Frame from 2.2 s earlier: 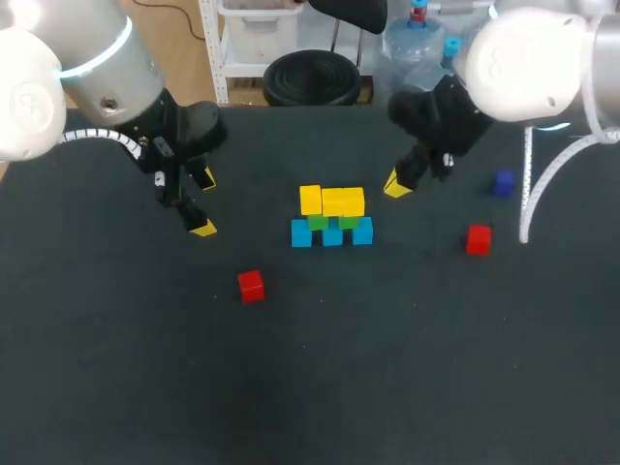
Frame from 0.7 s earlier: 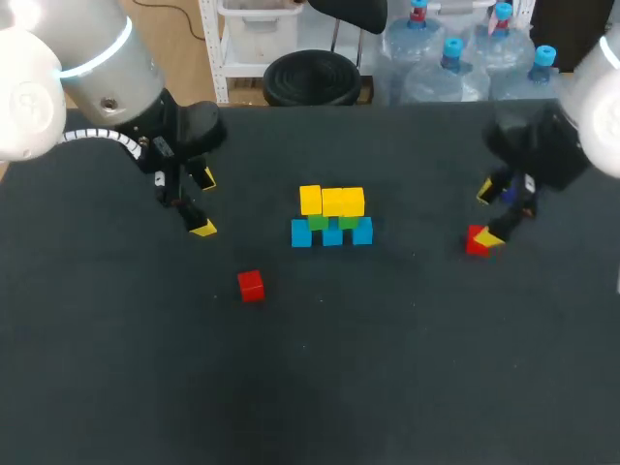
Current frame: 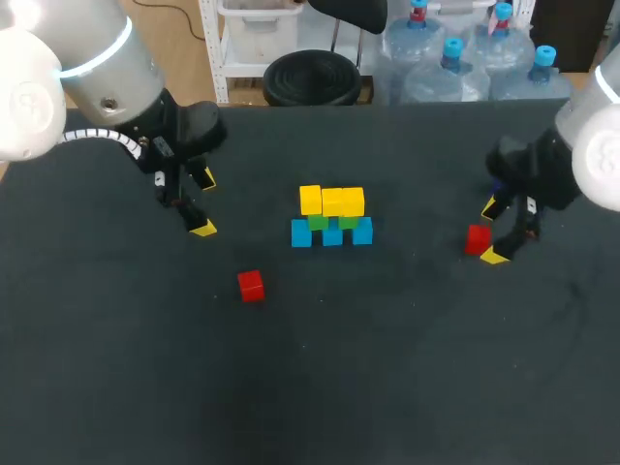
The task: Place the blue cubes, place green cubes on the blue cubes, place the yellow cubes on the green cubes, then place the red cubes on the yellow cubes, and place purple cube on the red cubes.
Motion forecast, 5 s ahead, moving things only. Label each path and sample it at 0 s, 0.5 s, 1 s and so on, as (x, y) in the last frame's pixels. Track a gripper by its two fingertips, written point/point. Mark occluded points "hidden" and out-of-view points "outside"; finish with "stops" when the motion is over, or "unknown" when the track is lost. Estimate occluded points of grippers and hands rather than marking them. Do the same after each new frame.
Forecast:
red cube: (478, 240) (478, 240) (478, 240) (477, 239) (478, 236) (477, 226) (452, 173) (417, 169) (385, 167) (369, 176) (358, 182)
robot's right gripper: (488, 259)/(489, 219) (489, 256)/(490, 216) (487, 253)/(487, 217) (483, 247)/(483, 228) (482, 243)/(482, 230) (482, 234)/(481, 220) (460, 181)/(459, 167) (415, 174)/(413, 160) (390, 173)/(389, 158) (375, 183)/(373, 168) (362, 189)/(360, 175)

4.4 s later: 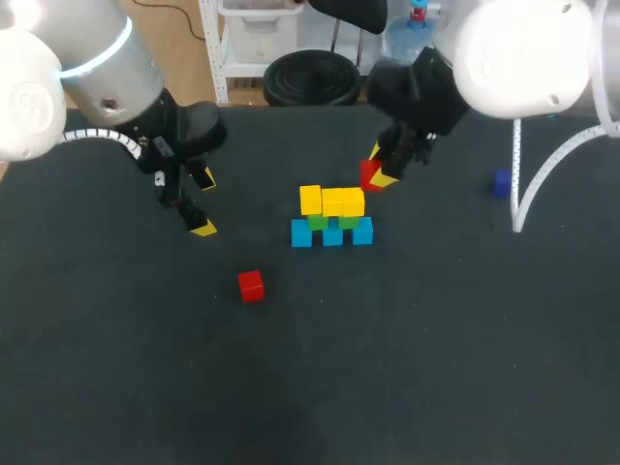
red cube: (371, 175) (360, 181) (350, 186) (347, 186) stops
robot's right gripper: (377, 182)/(375, 167) (365, 187)/(363, 172) (355, 193)/(353, 178) (351, 195)/(349, 181) stops

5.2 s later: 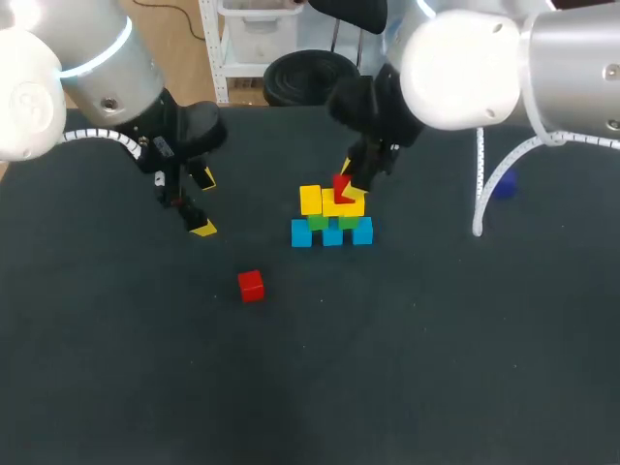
robot's right gripper: (349, 195)/(348, 180) (350, 197)/(348, 178) (349, 197)/(347, 176) (348, 195)/(347, 178) (348, 195)/(347, 178) (348, 195)/(346, 178) (349, 194)/(347, 176) (356, 191)/(355, 171) (374, 184)/(374, 164) (420, 185)/(419, 154) (459, 198)/(456, 159)

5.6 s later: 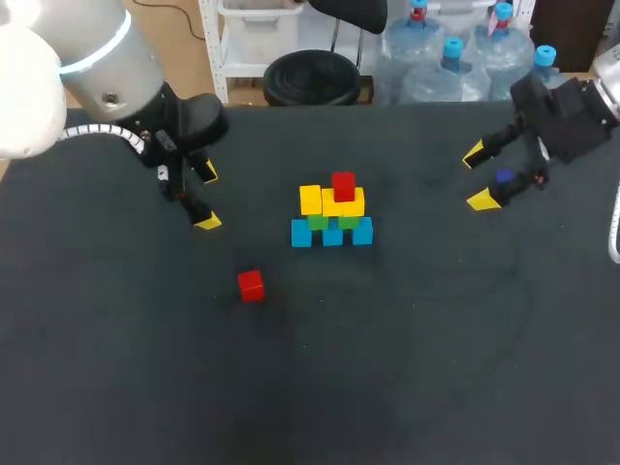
red cube: (251, 286) (251, 286) (251, 286) (251, 286) (251, 286) (251, 286) (253, 283) (255, 280) (254, 266) (257, 229) (271, 201)
robot's left gripper: (210, 181)/(212, 224) (231, 204)/(250, 246) (242, 233)/(254, 281) (235, 248)/(250, 293) (240, 263)/(253, 306) (240, 268)/(253, 311) (245, 272)/(255, 305) (251, 278)/(255, 292) (250, 257)/(253, 272) (254, 219)/(253, 234) (271, 189)/(269, 204)

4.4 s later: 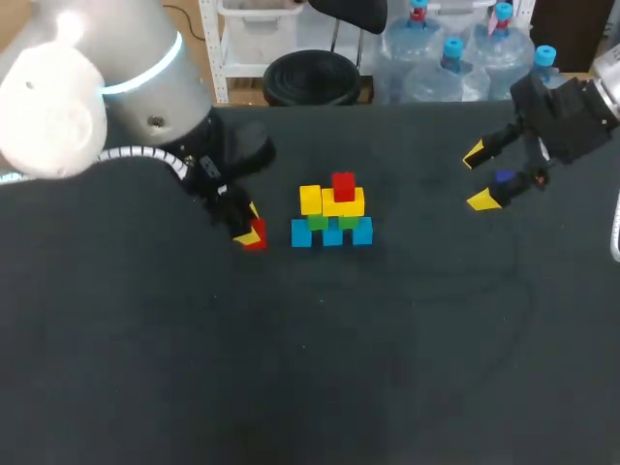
red cube: (254, 234) (268, 205) (281, 184) (294, 182) (306, 180) (314, 182) (317, 184) stops
robot's left gripper: (252, 224)/(252, 239) (268, 195)/(266, 210) (280, 172)/(278, 187) (298, 167)/(297, 181) (306, 169)/(305, 184) (313, 172)/(313, 186) (316, 174)/(315, 188) stops

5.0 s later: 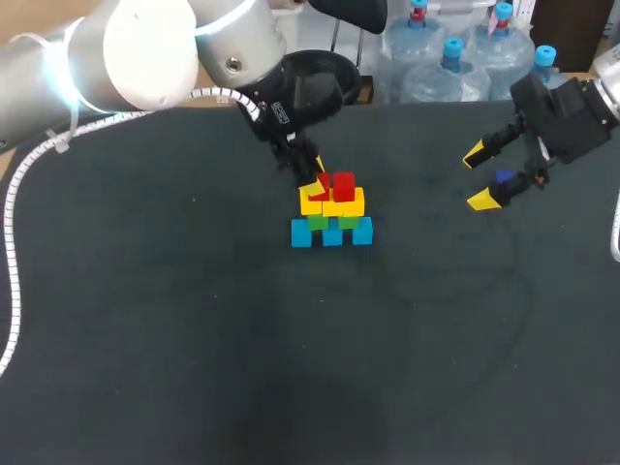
robot's left gripper: (319, 177)/(318, 190) (319, 176)/(319, 189) (320, 176)/(319, 189) (321, 177)/(320, 190) (320, 178)/(319, 191) (321, 177)/(321, 190) (321, 178)/(321, 191) (321, 175)/(320, 193) (322, 170)/(321, 197) (319, 153)/(318, 192) (295, 163)/(294, 189)

